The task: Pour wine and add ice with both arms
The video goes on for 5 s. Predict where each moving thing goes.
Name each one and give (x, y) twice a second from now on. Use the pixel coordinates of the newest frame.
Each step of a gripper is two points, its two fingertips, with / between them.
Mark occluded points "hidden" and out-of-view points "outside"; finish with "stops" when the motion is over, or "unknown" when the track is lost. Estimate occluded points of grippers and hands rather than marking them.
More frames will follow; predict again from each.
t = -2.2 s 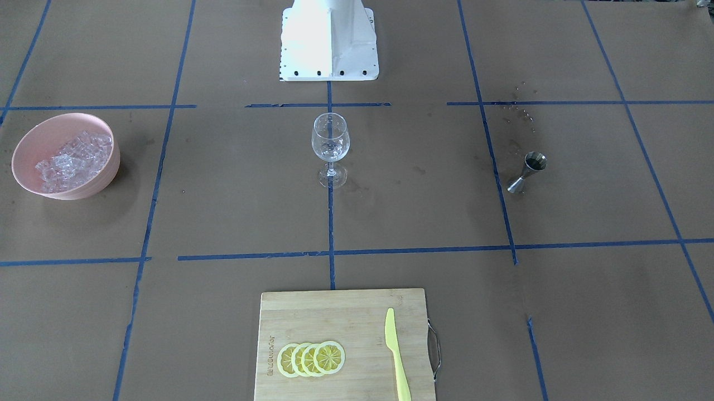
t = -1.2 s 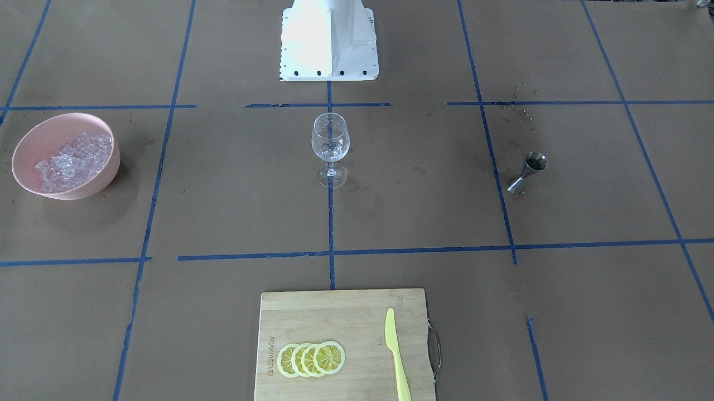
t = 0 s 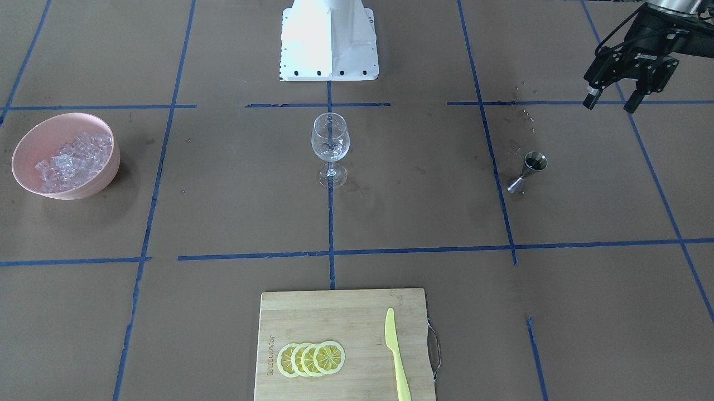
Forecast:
robot's left gripper: (629, 111)/(590, 108) (586, 114)/(553, 113) (562, 119)/(528, 118) (552, 142)/(516, 143) (549, 160)/(512, 165) (542, 169)/(506, 174) (535, 174)/(504, 178) (533, 175)/(507, 179) (535, 176)/(510, 180) (538, 179)/(513, 182) (536, 181)/(515, 184)

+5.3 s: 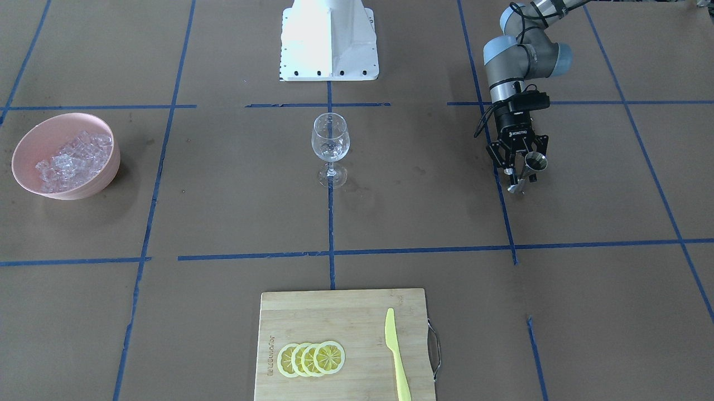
steel jigger: (527, 173) (524, 165) (521, 158) (519, 151) (491, 144) (463, 138) (435, 131) (410, 125) (386, 119) (371, 116) (370, 115)
robot's left gripper: (533, 182)/(516, 184) (530, 180)/(521, 181) (538, 176)/(528, 177) (522, 165)/(512, 165) (498, 161)/(487, 161) (474, 157)/(462, 157) (433, 146)/(422, 144) (395, 135)/(384, 134) (379, 132)/(370, 132) (377, 129)/(370, 130) (375, 128)/(369, 130)
robot's right gripper: outside outside outside outside outside (2, 155)/outside (36, 145)/outside (42, 135)/outside stops

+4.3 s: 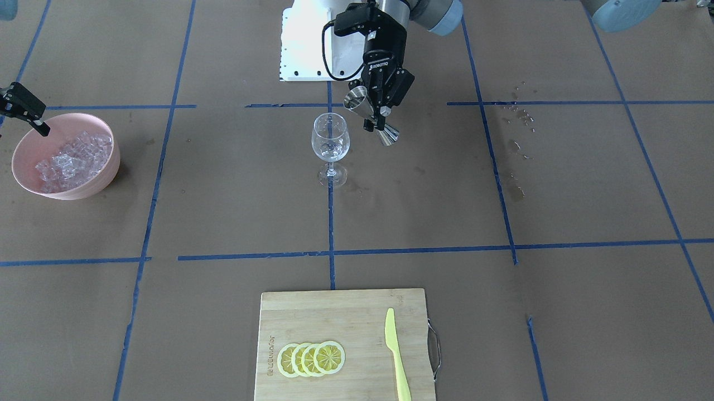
steel jigger: (371, 116) (370, 115) (369, 115) (369, 110) (369, 105) (370, 101) (372, 99) (384, 103) (411, 117) (438, 130) (460, 139)
robot's left gripper: (378, 130)/(370, 131) (376, 128)/(369, 130) (375, 126)/(370, 129) (377, 122)/(374, 126) (377, 114)/(375, 119) (372, 108)/(371, 113) (372, 105)/(370, 110) (389, 111)/(386, 117) (426, 127)/(421, 133) (449, 142)/(441, 146) (472, 153)/(463, 157)
robot's right gripper: (46, 134)/(1, 141) (47, 134)/(2, 141) (48, 134)/(2, 141) (48, 134)/(3, 141) (48, 134)/(3, 141) (48, 134)/(3, 141) (49, 135)/(4, 141) (48, 137)/(3, 143) (57, 145)/(11, 150) (77, 147)/(32, 153) (81, 150)/(38, 156)

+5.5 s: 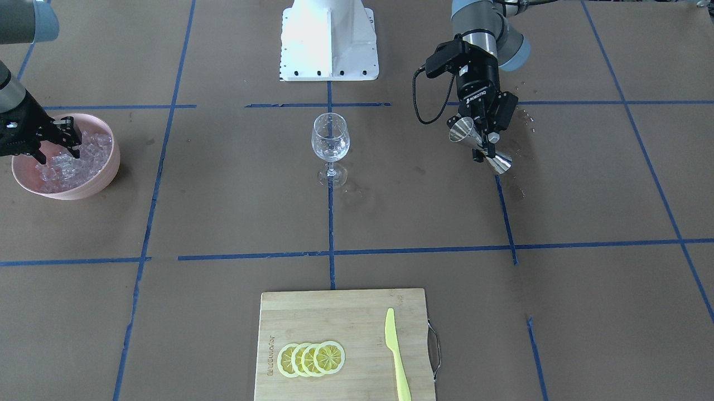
steel jigger: (480, 145) (497, 146) (515, 148) (531, 150) (536, 155) (537, 163) (543, 171) (540, 173) (536, 174) (533, 175) (530, 176)
clear ice cube: (62, 163) (58, 161) (54, 159) (50, 155) (59, 153) (74, 152) (86, 146) (95, 144) (104, 142) (108, 141) (113, 140)
robot's left gripper: (490, 157)/(481, 161) (507, 160)/(497, 163) (525, 160)/(515, 163) (543, 163)/(532, 165) (544, 168)/(533, 168) (539, 176)/(529, 176) (545, 184)/(536, 185) (545, 186)/(536, 187) (536, 187)/(528, 187) (534, 186)/(522, 187) (543, 182)/(512, 183)
robot's right gripper: (77, 156)/(46, 162) (70, 159)/(58, 161) (66, 156)/(53, 158) (59, 150)/(46, 152) (71, 152)/(59, 154) (86, 150)/(74, 152) (100, 143)/(89, 145) (109, 141)/(98, 143) (120, 139)/(109, 141) (123, 138)/(112, 140) (128, 137)/(117, 140)

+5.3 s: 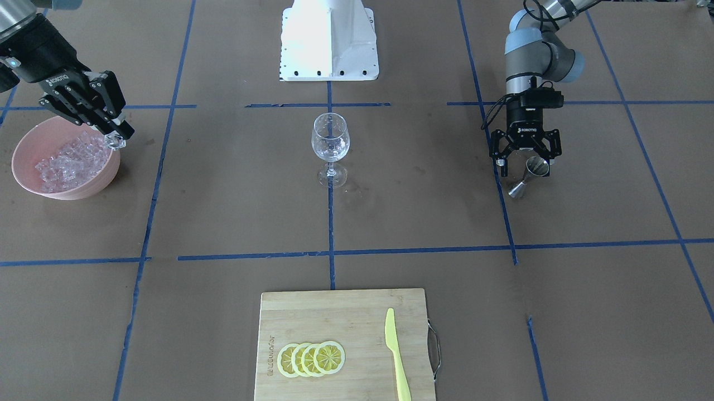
clear ice cube: (115, 139) (158, 129) (200, 120) (245, 115) (291, 115) (325, 121) (328, 136) (330, 146) stops
robot's left gripper: (544, 177)/(506, 177) (541, 165)/(504, 162) (528, 147)/(492, 140) (520, 128)/(483, 120) (525, 118)/(488, 110) (540, 108)/(499, 100) (553, 109)/(509, 100) (578, 109)/(530, 100) (609, 122)/(553, 112) (638, 154)/(580, 144) (681, 177)/(624, 167)
robot's right gripper: (130, 137)/(120, 139) (142, 134)/(131, 138) (194, 123)/(182, 127) (274, 100)/(263, 104) (325, 110)/(313, 114) (333, 111)/(321, 114) (335, 109)/(323, 112) (346, 101)/(308, 111) (328, 99)/(284, 108) (259, 123)/(211, 132) (164, 160)/(112, 169)

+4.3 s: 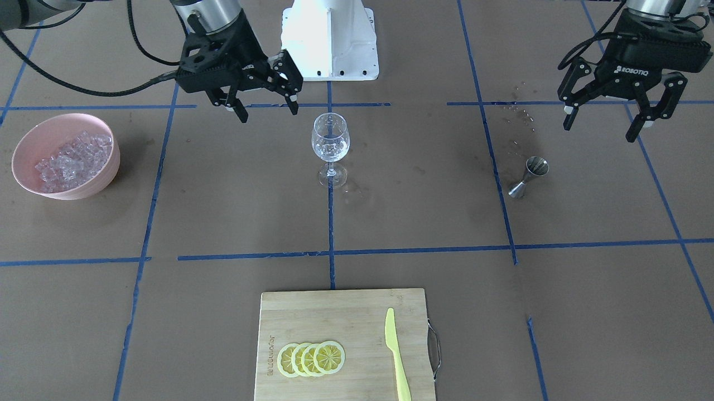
robot's left gripper: (627, 139)/(569, 128) (654, 169)/(597, 159) outside/(671, 178) outside outside outside outside outside stops
robot's right gripper: (294, 112)/(248, 120) (207, 142)/(157, 151) (105, 180)/(49, 190) (7, 183)/outside outside outside outside outside outside stops

